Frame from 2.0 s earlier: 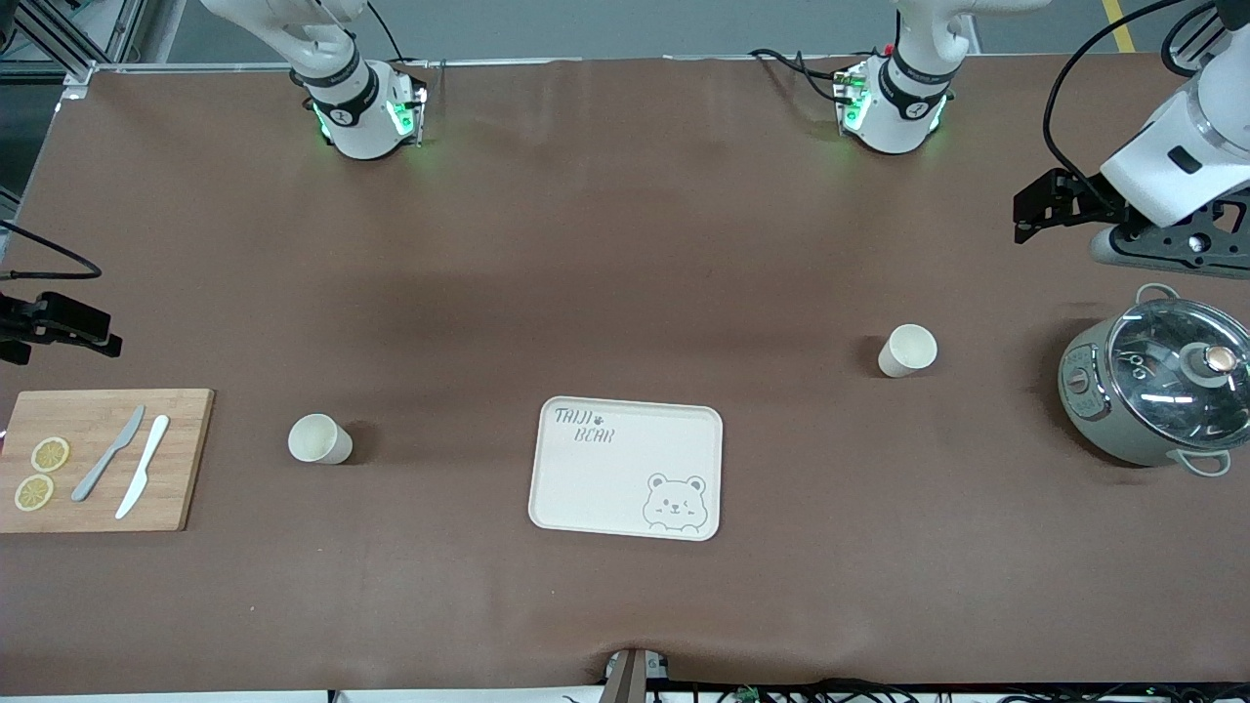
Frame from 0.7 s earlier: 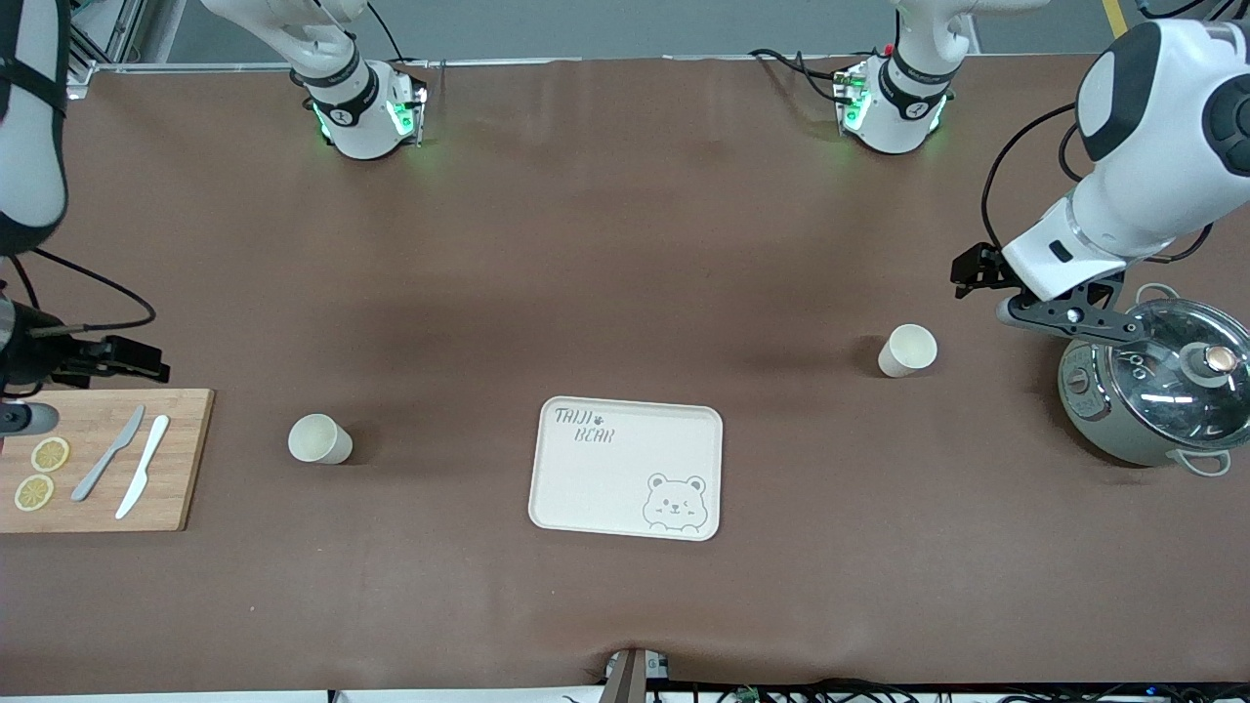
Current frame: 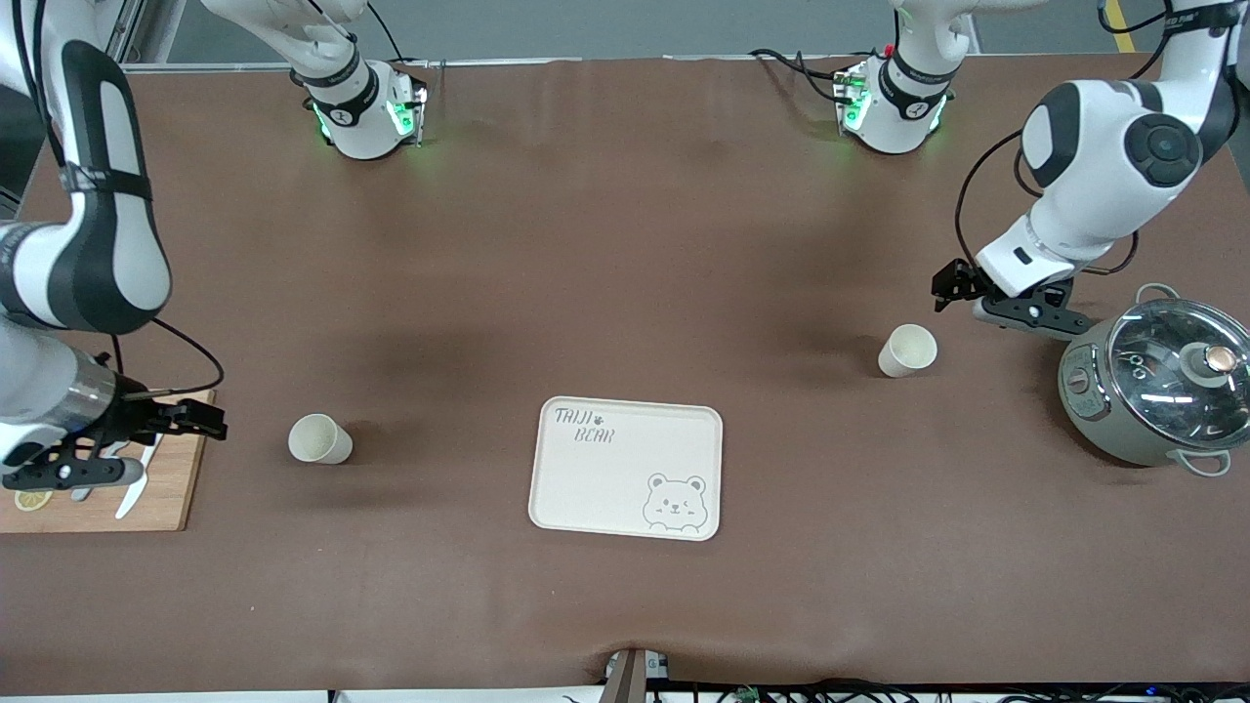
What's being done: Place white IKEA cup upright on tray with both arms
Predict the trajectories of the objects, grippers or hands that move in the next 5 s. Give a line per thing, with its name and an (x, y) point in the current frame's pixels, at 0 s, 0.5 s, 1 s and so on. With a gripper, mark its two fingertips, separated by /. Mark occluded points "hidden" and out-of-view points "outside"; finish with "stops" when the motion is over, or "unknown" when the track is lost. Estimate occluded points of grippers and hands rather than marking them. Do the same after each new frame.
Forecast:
white cup: (908, 351) (908, 352) (913, 354) (918, 357) (923, 362) (900, 355) (839, 357) (753, 379) (708, 408) (676, 429) (679, 438)
robot's left gripper: (940, 308)/(999, 323) (919, 328)/(974, 342) (911, 355)/(963, 369) (923, 366)/(951, 372) (938, 372)/(941, 372) (916, 364)/(919, 364) (858, 360)/(862, 360) (768, 379)/(771, 378) (720, 408)/(723, 407) (692, 428)/(695, 427) (694, 438)/(697, 437)
robot's right gripper: (159, 440)/(224, 435) (218, 455)/(277, 448) (228, 447)/(286, 438) (228, 448)/(284, 438) (240, 454)/(296, 444) (246, 451)/(301, 441) (251, 448)/(305, 438) (261, 446)/(315, 436) stops

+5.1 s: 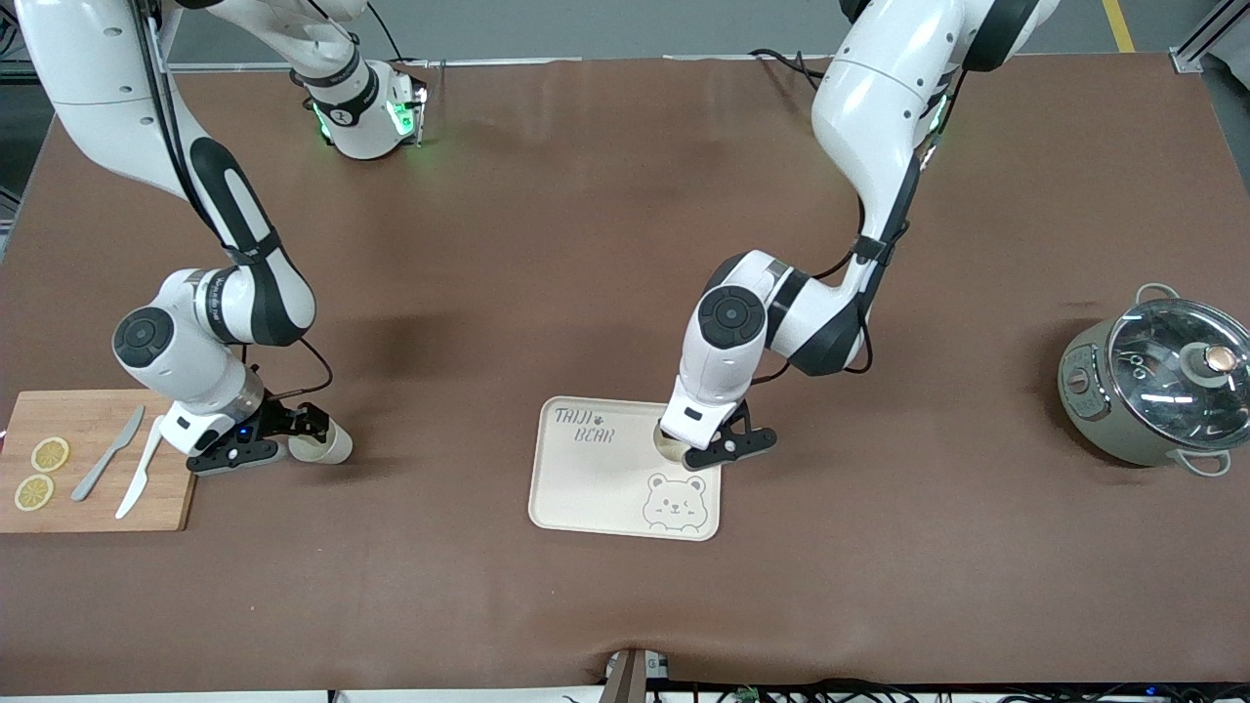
white cup: (320, 439) (320, 439) (320, 439) (318, 438) (315, 440) (288, 442) (289, 443) (358, 454) (456, 475) (508, 475) (551, 471)
robot's left gripper: (694, 439)/(697, 438) (697, 440)/(699, 440) (697, 440)/(700, 440) (698, 440)/(701, 440) (687, 446)/(708, 439) (673, 444)/(723, 427) (689, 414)/(743, 395) (785, 374)/(852, 360) (937, 362)/(1014, 350) (982, 323)/(1063, 312) (1004, 255)/(1086, 246)
robot's right gripper: (269, 449)/(322, 439) (279, 449)/(317, 442) (290, 449)/(312, 444) (303, 448)/(306, 447) (303, 449)/(305, 448) (274, 447)/(276, 447) (271, 449)/(274, 448) (341, 453)/(344, 453) (442, 473)/(444, 474) (510, 477)/(512, 477) (539, 469)/(541, 470)

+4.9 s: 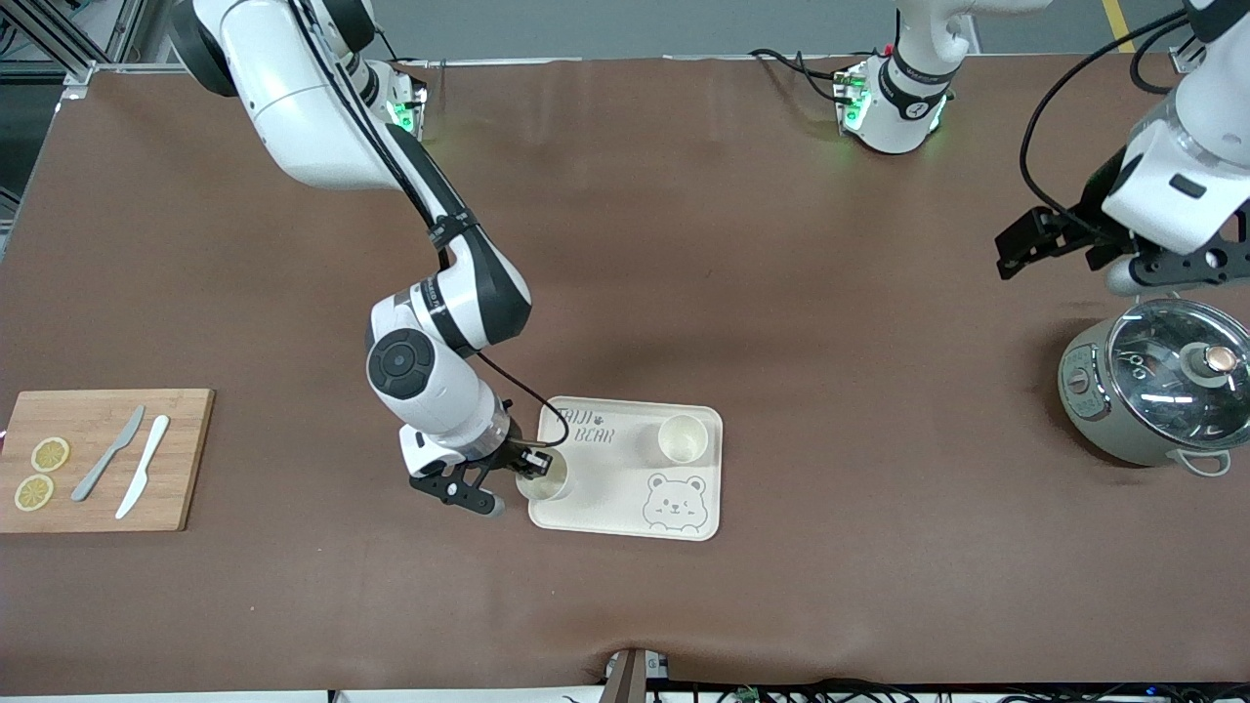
white cup: (543, 475) (569, 462) (576, 461) (580, 461) stops
robot's left gripper: (1003, 273)/(1085, 264) (1045, 228)/(1131, 221) (1079, 228)/(1167, 228) (1054, 241)/(1140, 253) (1055, 238)/(1141, 250) (1053, 238)/(1139, 250) (1053, 239)/(1140, 249) (1059, 240)/(1145, 248) (1062, 240)/(1149, 248) (1072, 248)/(1161, 255) (1074, 263)/(1161, 268)
robot's right gripper: (530, 472)/(533, 473) (560, 462)/(563, 463) (563, 462)/(565, 463) (567, 461)/(569, 462) (569, 462)/(571, 462) (559, 461)/(578, 464) (537, 459)/(587, 468) (527, 456)/(578, 466) (483, 414)/(542, 428) (345, 376)/(412, 388) (178, 335)/(255, 338)

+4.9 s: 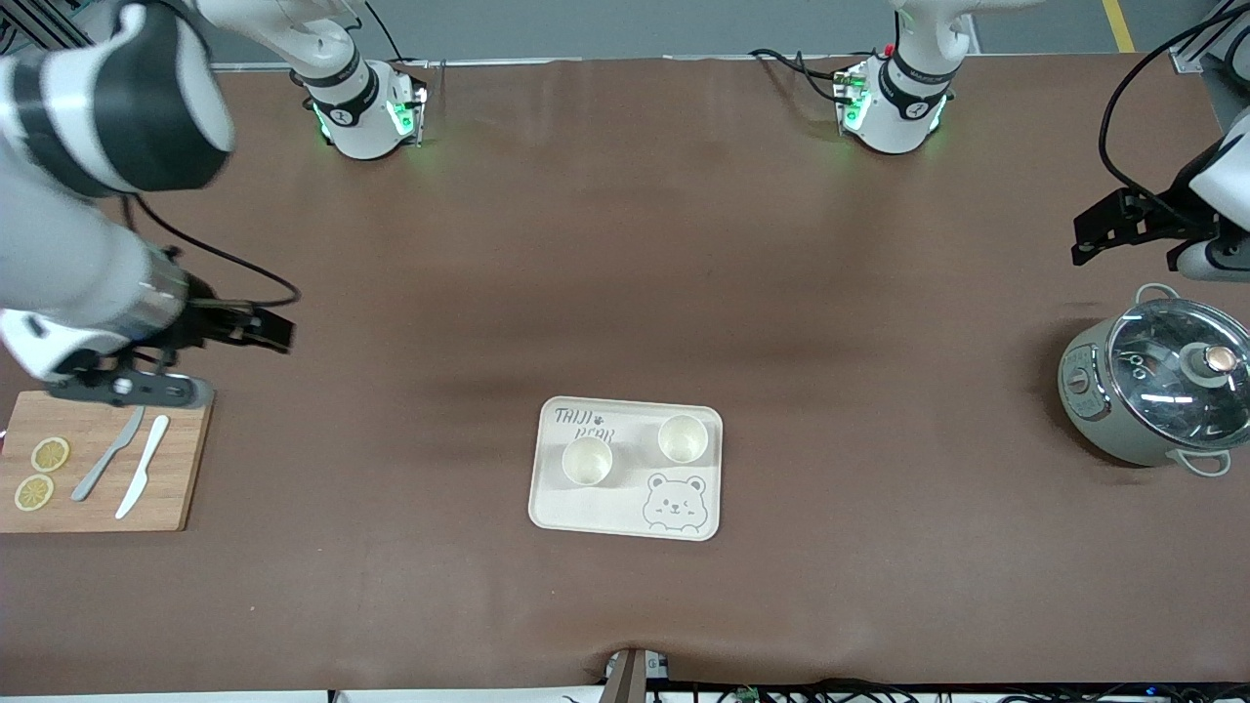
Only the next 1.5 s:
robot's right gripper: (206, 340)/(282, 345) (52, 334)/(132, 342) (37, 342)/(117, 349) (53, 365)/(135, 369)

